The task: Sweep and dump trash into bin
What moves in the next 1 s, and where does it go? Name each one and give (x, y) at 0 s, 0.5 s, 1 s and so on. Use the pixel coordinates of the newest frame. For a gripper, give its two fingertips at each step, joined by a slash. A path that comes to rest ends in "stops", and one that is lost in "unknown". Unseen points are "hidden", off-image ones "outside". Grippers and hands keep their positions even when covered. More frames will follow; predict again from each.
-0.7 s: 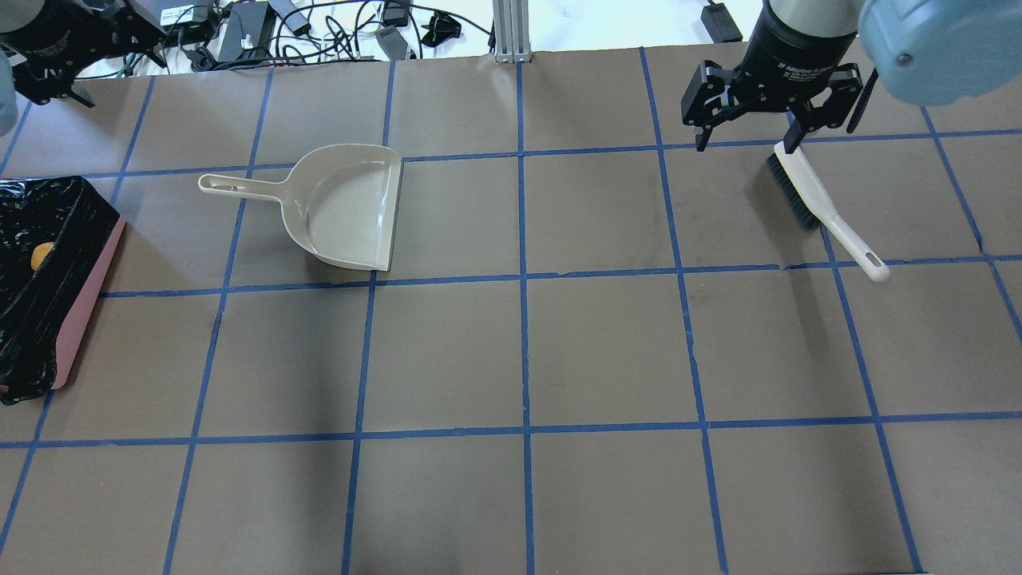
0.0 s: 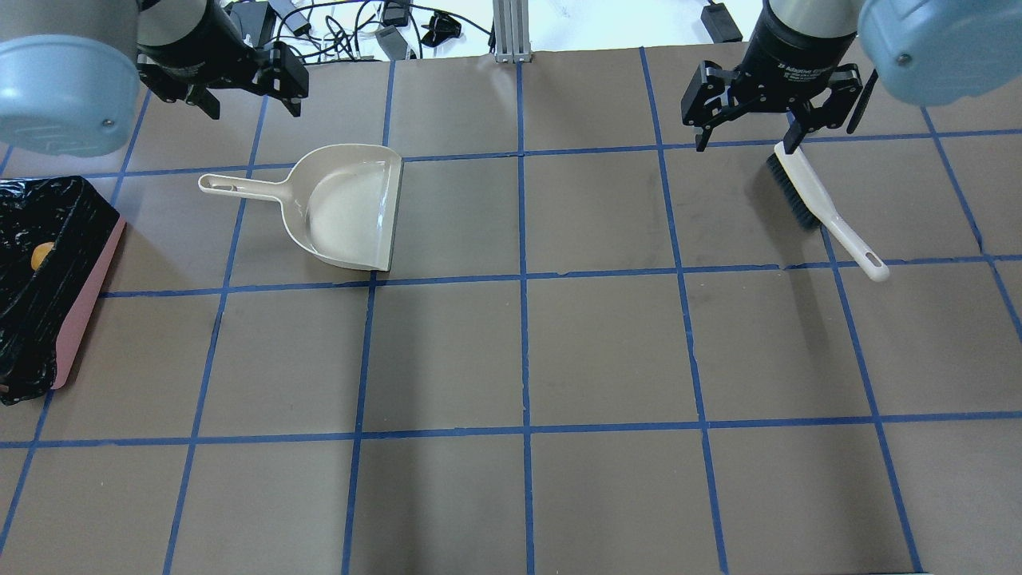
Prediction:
robot's left gripper: (222, 114)/(296, 110) (276, 165)/(348, 172) (296, 179)/(367, 186)

